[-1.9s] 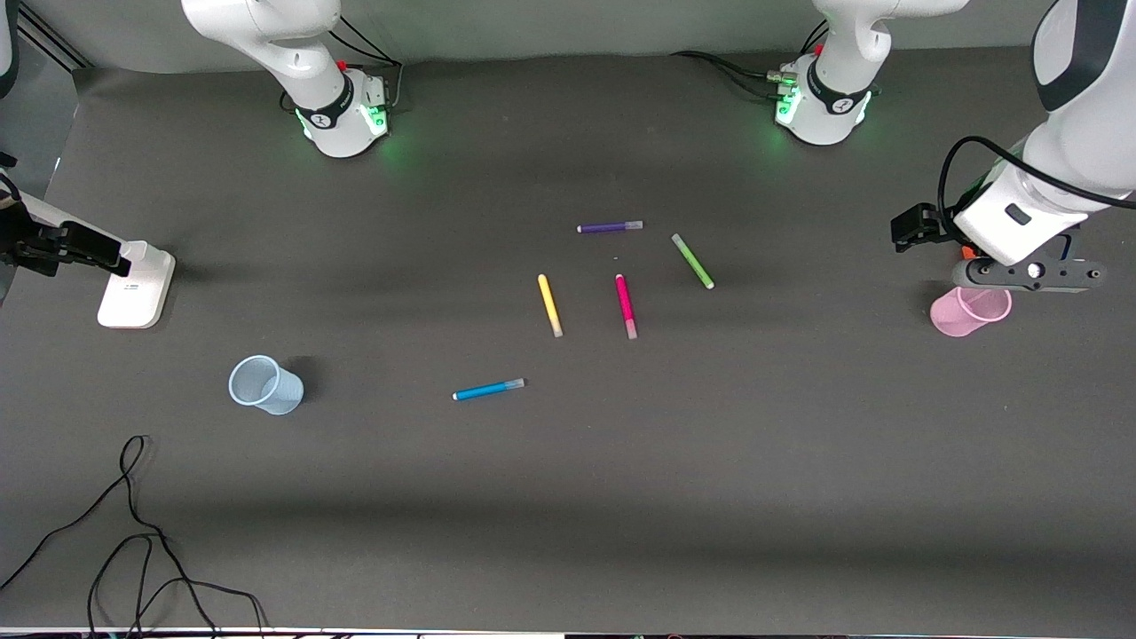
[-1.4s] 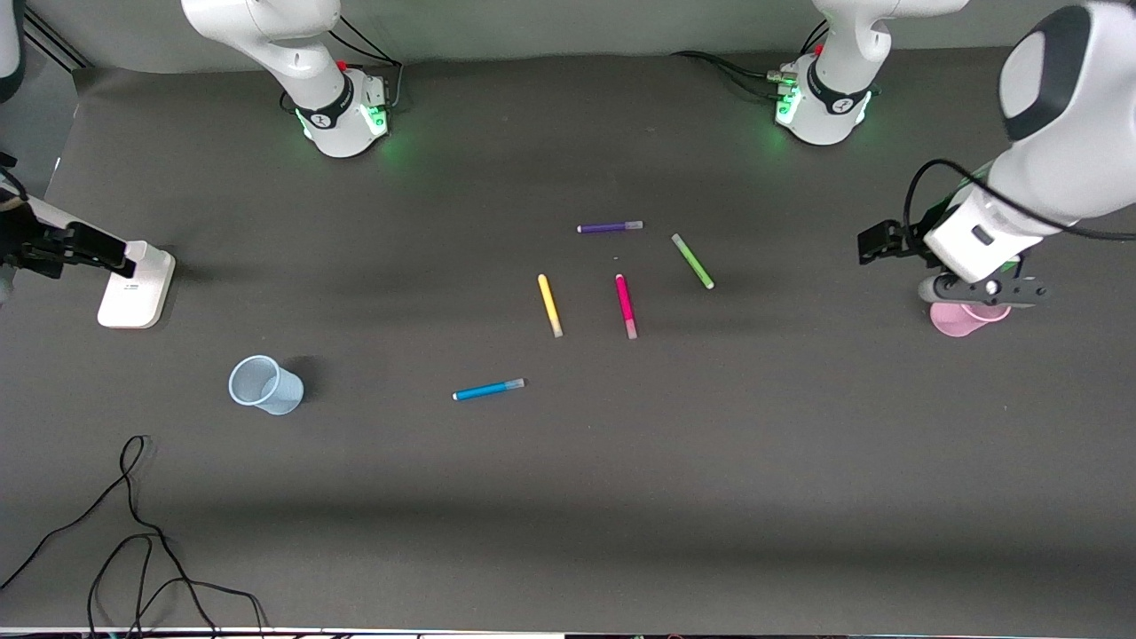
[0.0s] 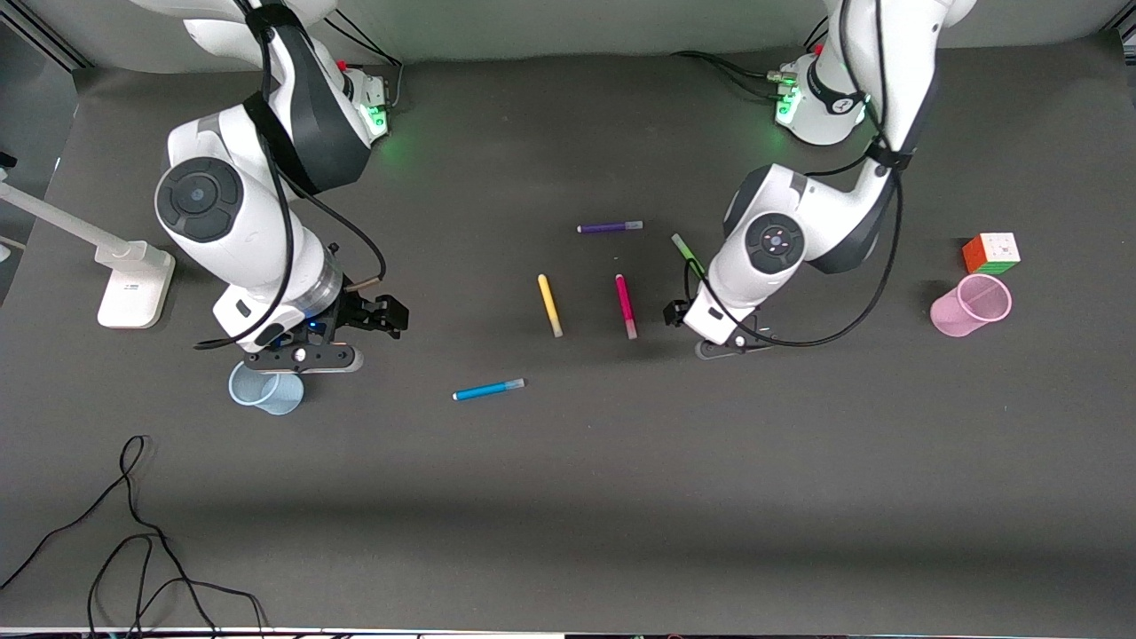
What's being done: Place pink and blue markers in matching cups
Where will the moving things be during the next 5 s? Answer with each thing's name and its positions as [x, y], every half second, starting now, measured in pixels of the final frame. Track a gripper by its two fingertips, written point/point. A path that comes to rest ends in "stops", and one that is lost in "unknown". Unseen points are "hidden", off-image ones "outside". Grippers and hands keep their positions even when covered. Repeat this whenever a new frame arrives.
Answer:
pink marker: [625, 307] [625, 307] [625, 307] [625, 307] [626, 305] [652, 293] [756, 261] [886, 238] hidden [1022, 296] [997, 288]
robot's left gripper: [678, 321]/[723, 313] [637, 317]/[680, 309] [621, 325]/[660, 317] [615, 321]/[649, 314] [627, 319]/[634, 318] [643, 322]/[652, 320] [750, 279]/[761, 278] [881, 265]/[895, 267] [995, 293]/[1007, 301] [1017, 302]/[1025, 312] [1002, 286]/[1008, 295]
robot's right gripper: [335, 335]/[396, 334] [370, 338]/[429, 340] [393, 328]/[435, 361] [402, 327]/[429, 373] [423, 339]/[433, 391] [461, 349]/[464, 401] [486, 367]/[486, 415] [503, 367]/[503, 413] [513, 370]/[514, 406] [515, 387]/[516, 397] [514, 389]/[515, 397]

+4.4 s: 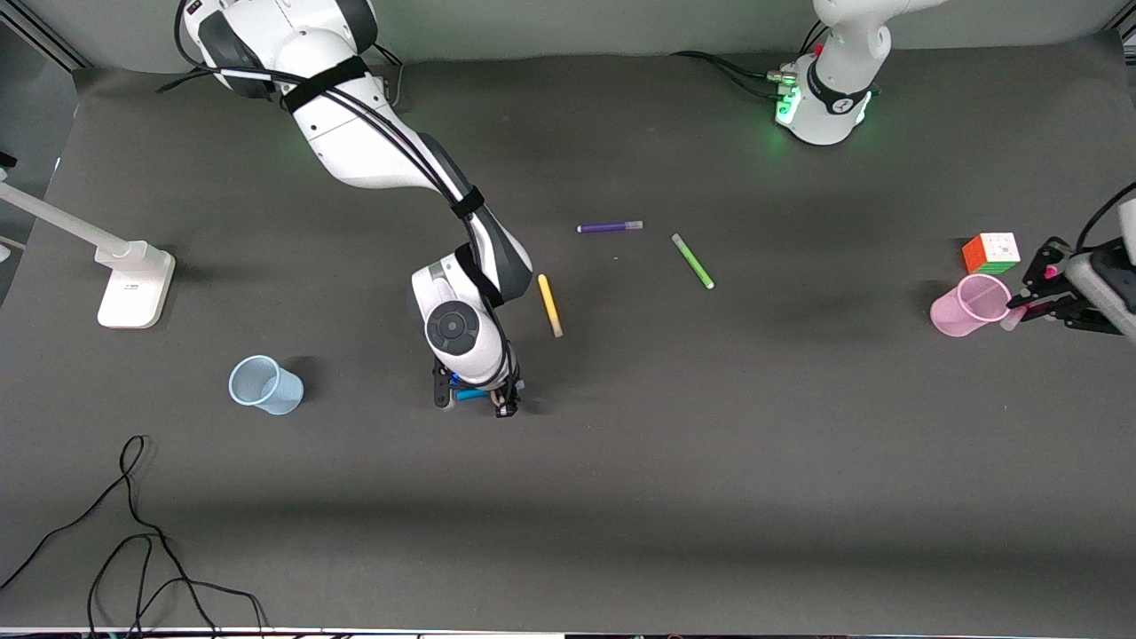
pink marker: [1029, 298] [1003, 290] [994, 289] [990, 291] [986, 294] [982, 296] [973, 309] stops
blue marker: [488, 390] [487, 392] [449, 380] [400, 364] [330, 348] [216, 331] [178, 325] [198, 328] [220, 334] [236, 343] [243, 351]
robot's left gripper: [1012, 304]/[1021, 313] [1009, 290]/[1015, 299] [988, 288]/[993, 298] [971, 297]/[976, 306] [970, 293]/[983, 315] [996, 289]/[1026, 335] [1034, 271]/[1083, 320] [937, 247]/[1006, 279] [878, 226]/[952, 240] [870, 221]/[944, 230] [873, 223]/[947, 232]
robot's right gripper: [515, 382]/[516, 400] [515, 388]/[516, 396] [509, 388]/[509, 397] [475, 363]/[477, 373] [374, 315]/[379, 325] [243, 288]/[252, 294] [187, 283]/[198, 286] [193, 289]/[204, 290] [213, 302]/[223, 302] [224, 314]/[233, 313] [231, 326]/[240, 325]

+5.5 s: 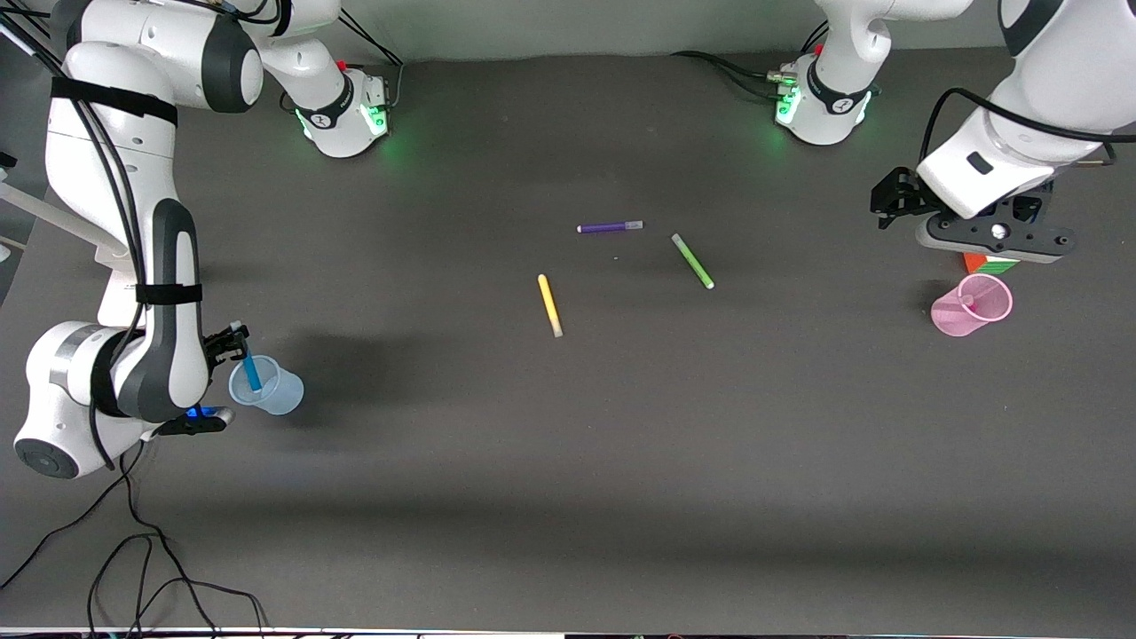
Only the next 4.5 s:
blue marker: [247, 359] [264, 382] stops
robot's left gripper: [885, 222]/[960, 232] [893, 229]/[970, 240] [904, 234]/[981, 251] stops
robot's right gripper: [236, 331]/[244, 330] [236, 334]/[251, 332] [204, 348]/[251, 343] [152, 346]/[205, 339] [112, 344]/[171, 337] [112, 330]/[175, 329] [80, 318]/[147, 316] [67, 307]/[133, 305] stops

